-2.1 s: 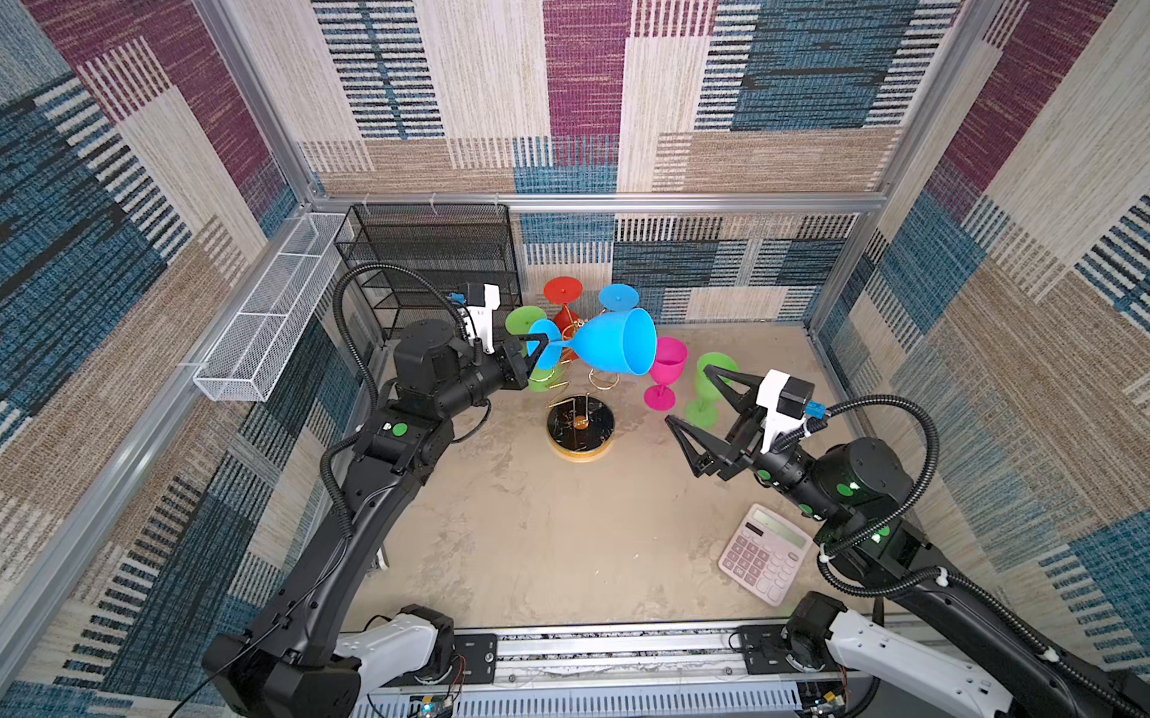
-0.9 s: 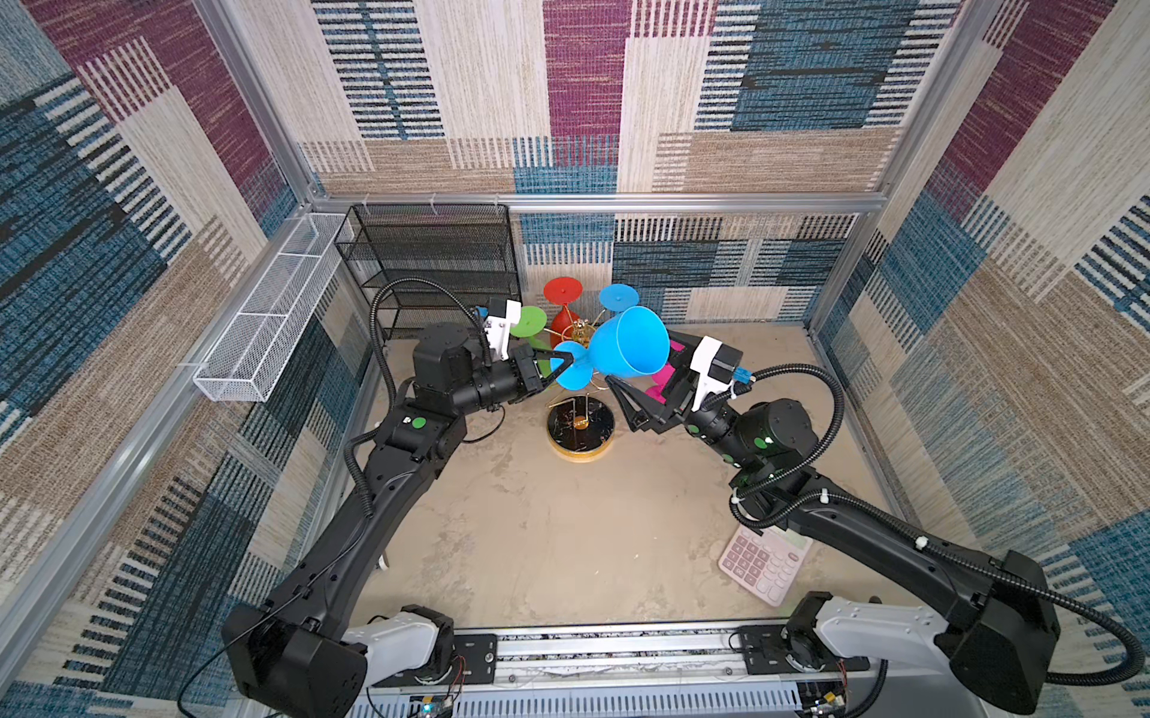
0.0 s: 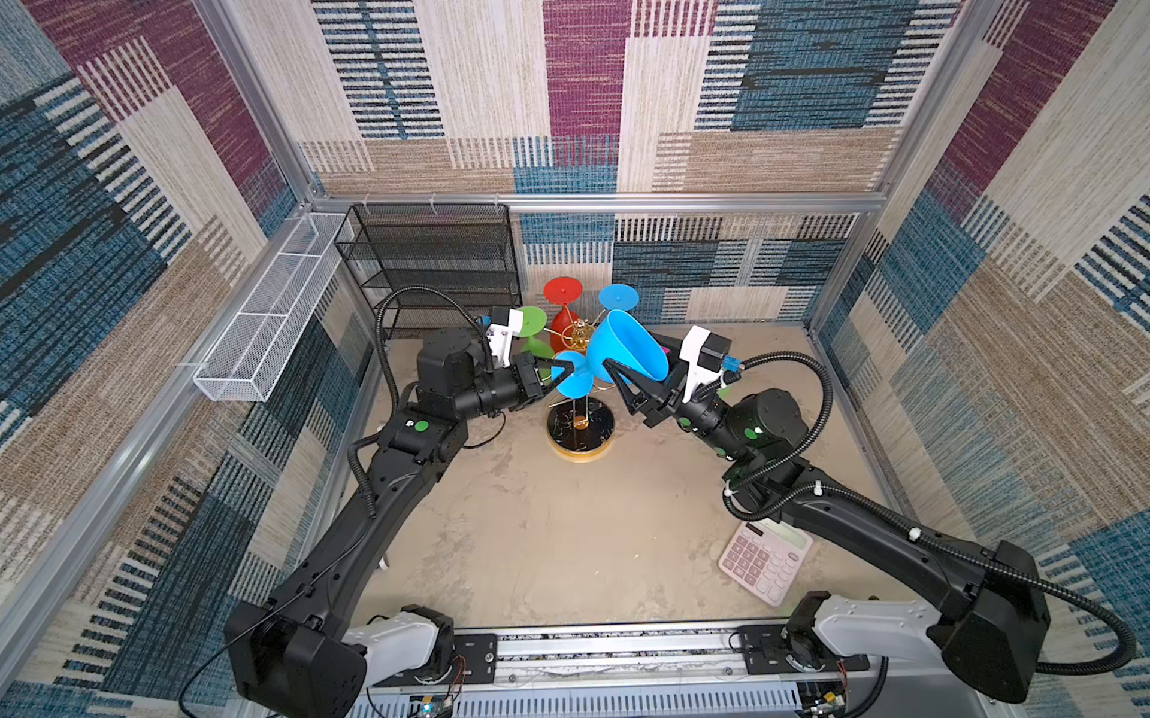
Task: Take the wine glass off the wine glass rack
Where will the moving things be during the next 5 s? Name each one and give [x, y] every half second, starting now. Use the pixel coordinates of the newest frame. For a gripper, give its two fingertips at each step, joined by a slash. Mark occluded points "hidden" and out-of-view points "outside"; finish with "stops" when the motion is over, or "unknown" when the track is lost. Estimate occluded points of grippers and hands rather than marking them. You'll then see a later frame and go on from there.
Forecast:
blue plastic wine glass: [616, 350] [622, 350] [671, 335] [774, 361] [790, 371] [794, 389] [784, 389] [774, 387] [769, 389] [763, 396] [760, 403]
robot's left gripper: [573, 368]/[574, 367] [568, 370]/[575, 366] [537, 358]/[557, 359] [473, 351]/[517, 359] [458, 355]/[509, 365] [443, 357]/[500, 366] [436, 356]/[495, 363] [432, 359]/[491, 365] stops
robot's right gripper: [606, 360]/[628, 332] [613, 356]/[635, 330] [661, 327]/[691, 310] [770, 343]/[809, 346] [779, 347]/[816, 355] [787, 369]/[819, 378] [777, 368]/[806, 377] [768, 367]/[798, 374] [760, 372]/[792, 378] [754, 379]/[789, 386] [749, 383]/[789, 390]

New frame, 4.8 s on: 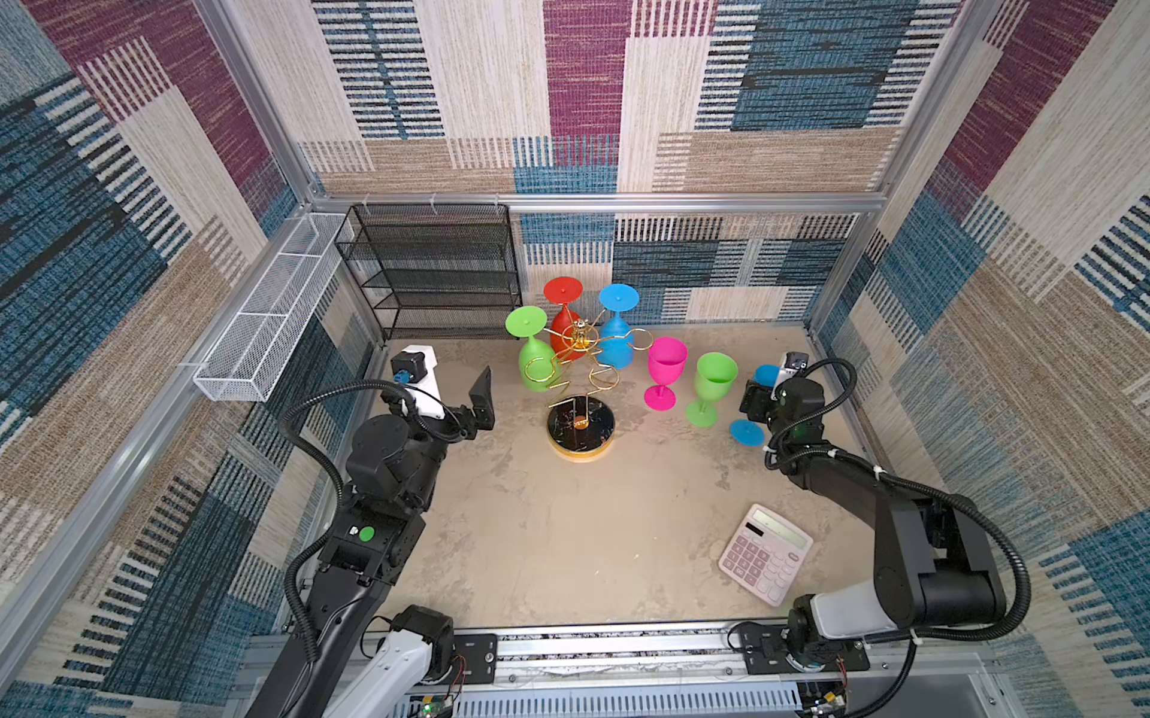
robot's left gripper: [427, 365]/[487, 369] [424, 366]/[484, 369] [421, 368]/[480, 368] [418, 362]/[457, 351] [473, 341]/[487, 326] [500, 332]/[512, 318] [511, 327]/[516, 321] [512, 324]/[514, 321] [513, 318]/[514, 317] [516, 311]/[517, 310] [527, 315]/[528, 314]
robot's right gripper: [750, 382]/[788, 390] [748, 388]/[789, 396] [745, 383]/[790, 391] [754, 357]/[802, 364] [751, 362]/[796, 365] stops

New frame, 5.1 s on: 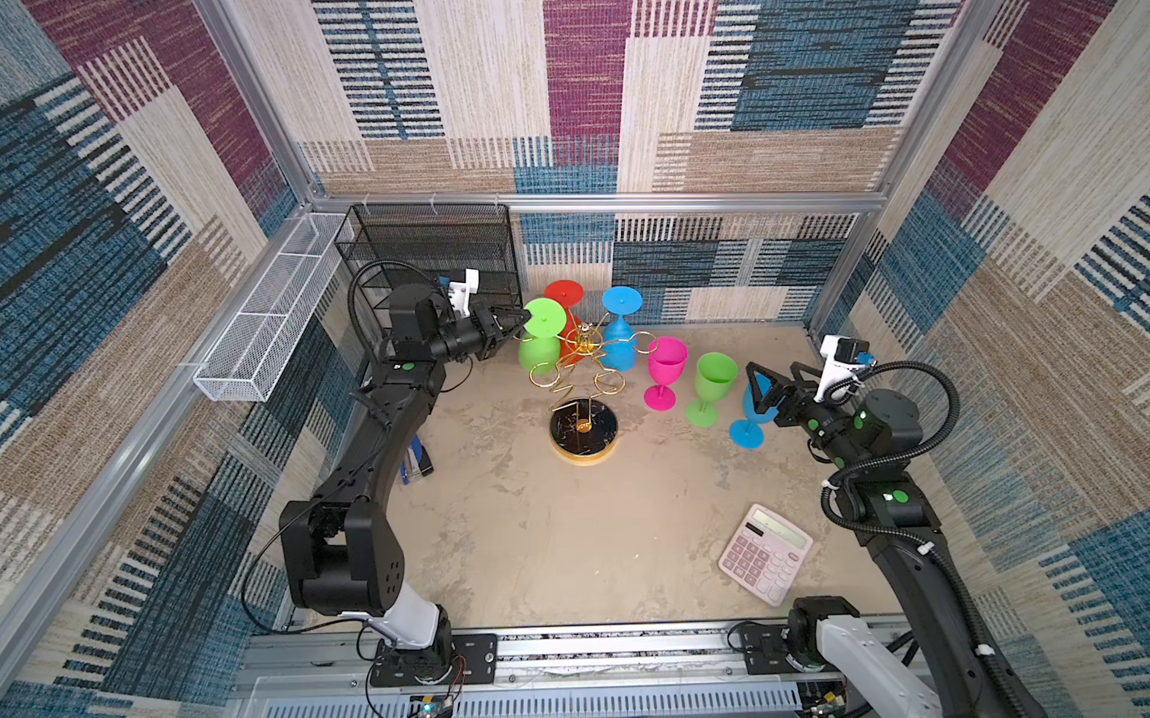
green plastic wine glass: [541, 336] [542, 328] [519, 322] [489, 336] [491, 381] [526, 436] [574, 447] [614, 431] [632, 416] [641, 406] [647, 401]
robot's left gripper: [530, 315]/[530, 314] [533, 306]/[534, 305] [508, 302]/[509, 301] [469, 319]/[469, 318] [468, 364]/[469, 363] [503, 418]/[503, 418] [557, 428]/[558, 427] [599, 407]/[599, 406] [614, 390]/[614, 389] [619, 387]/[619, 386] [621, 383]/[621, 382]
robot's right gripper: [750, 365]/[792, 365] [751, 365]/[793, 365] [752, 365]/[794, 365] [752, 366]/[794, 366] [740, 372]/[781, 366] [712, 390]/[747, 372] [670, 440]/[692, 399] [642, 461]/[659, 413] [629, 446]/[654, 400] [629, 435]/[657, 391] [631, 431]/[657, 393]

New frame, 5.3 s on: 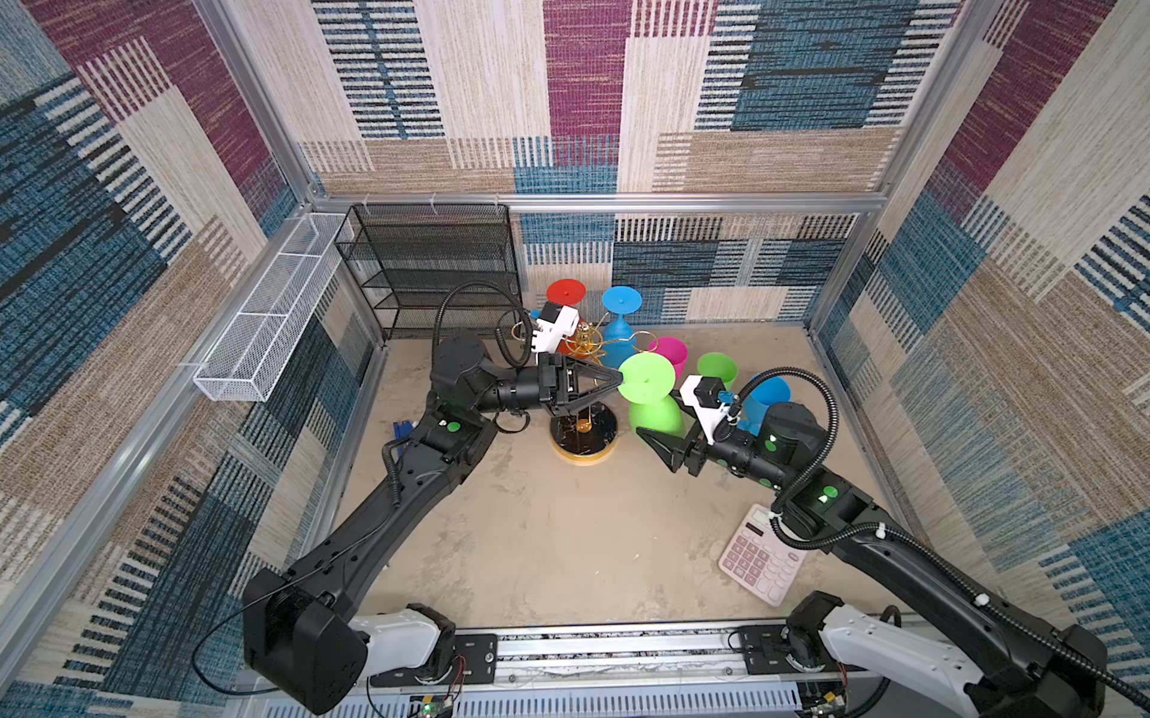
green plastic wine glass: [652, 397] [655, 382] [651, 388] [643, 390] [642, 395] [641, 395] [647, 383] [634, 376] [634, 364] stops
robot's left gripper: [621, 382]/[621, 378] [583, 355]/[593, 361] [577, 343]/[591, 364] [600, 352]/[611, 380] [607, 348]/[616, 369] [613, 356]/[614, 358] [602, 339]/[603, 341] [559, 346]/[560, 347] [573, 366]/[574, 366] [581, 371]/[582, 371] [585, 376]/[585, 376]
robot's right gripper: [638, 429]/[661, 394] [640, 411]/[666, 384] [641, 416]/[668, 392] [633, 416]/[659, 393] [632, 422]/[656, 399] [631, 422]/[655, 400] [631, 418]/[660, 385] [673, 405]/[707, 360] [654, 424]/[686, 377] [629, 399]/[660, 350] [613, 388]/[644, 336]

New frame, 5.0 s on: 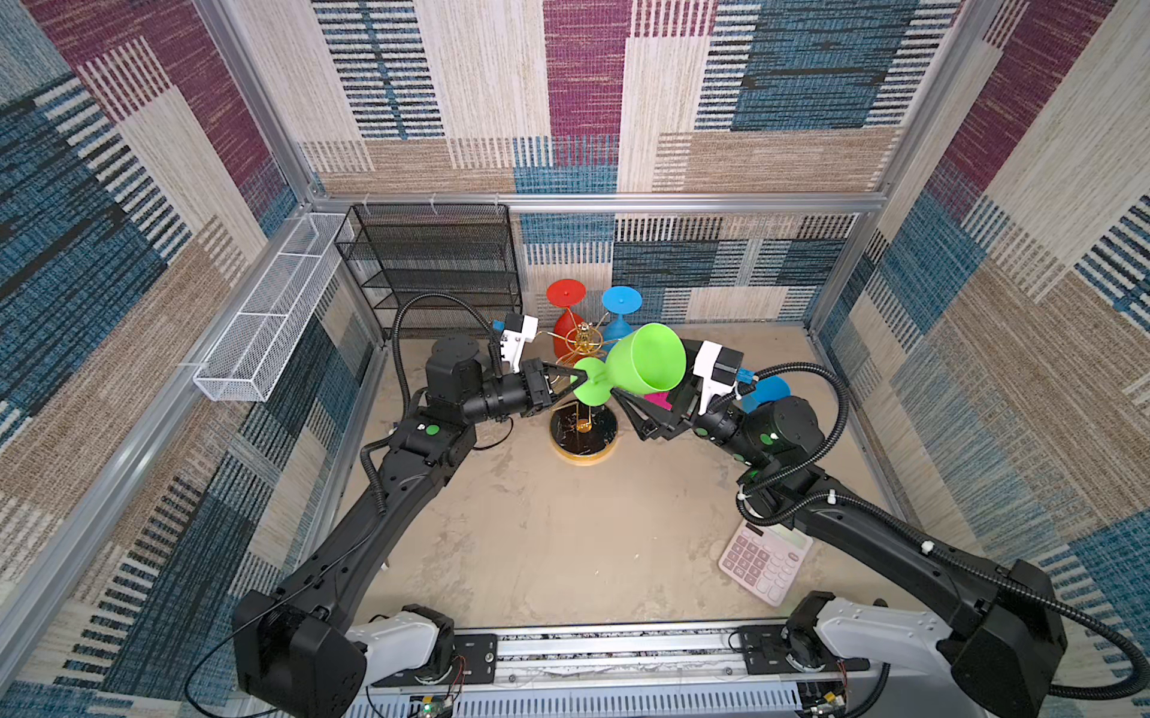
green plastic wine glass: [638, 364] [640, 366] [668, 375] [719, 422] [700, 437] [693, 425] [679, 420] [676, 428] stops
robot's left gripper: [585, 376]/[585, 376] [585, 380]/[586, 379] [572, 377]/[579, 374] [502, 355]/[528, 363] [464, 354]/[505, 364] [454, 355]/[499, 365] [450, 353]/[498, 363] [449, 353]/[497, 364] [445, 355]/[494, 364] stops
robot's right gripper: [613, 388]/[644, 336] [615, 380]/[641, 340] [650, 373]/[678, 339] [693, 423]/[727, 404] [678, 433]/[715, 424] [674, 417]/[710, 411] [659, 415]/[697, 408] [656, 418]/[696, 412] [660, 405]/[704, 398] [681, 355]/[721, 348] [667, 310]/[690, 312]

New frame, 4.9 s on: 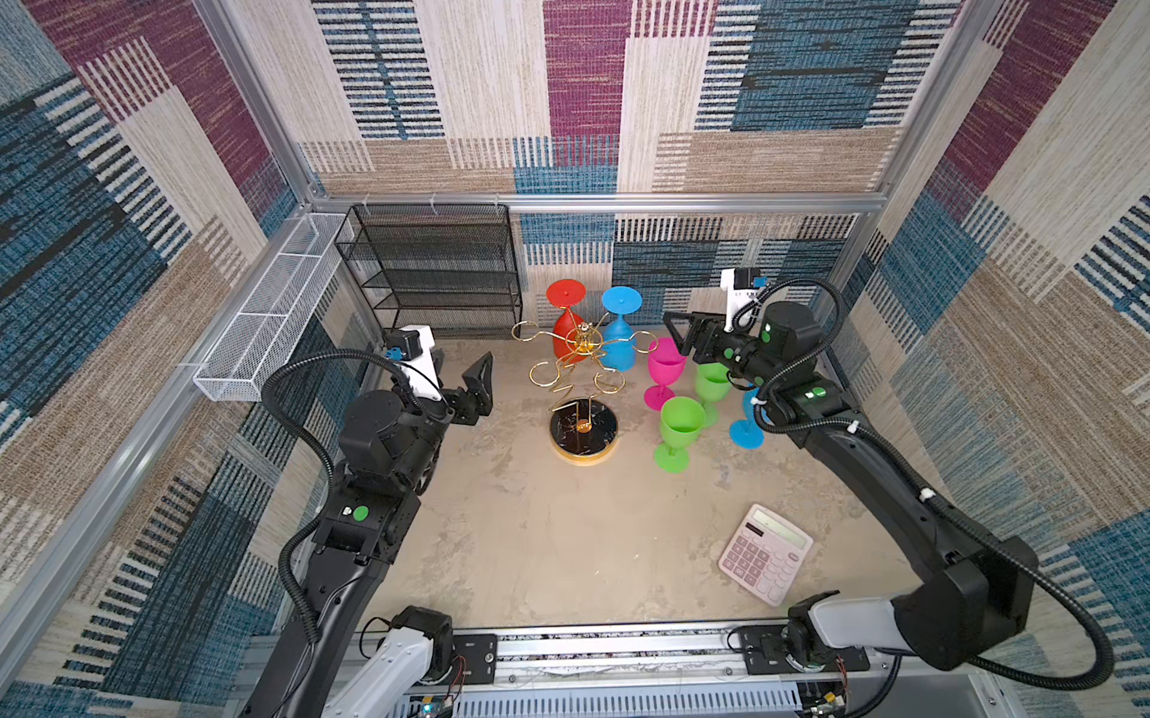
blue plastic wine glass: [620, 330] [620, 330] [619, 330] [616, 330] [615, 325] [615, 313] [615, 305] [615, 306] [617, 317] [624, 323] [632, 321]
robot's right gripper: [665, 315]/[691, 315] [650, 304]/[665, 308] [640, 305]/[650, 310] [631, 300]/[639, 303] [629, 301]/[633, 303] [631, 300]/[632, 300] [631, 297]/[632, 297] [631, 294]/[632, 295] [632, 308]/[633, 309] [638, 312]/[639, 313] [654, 306]/[654, 307]

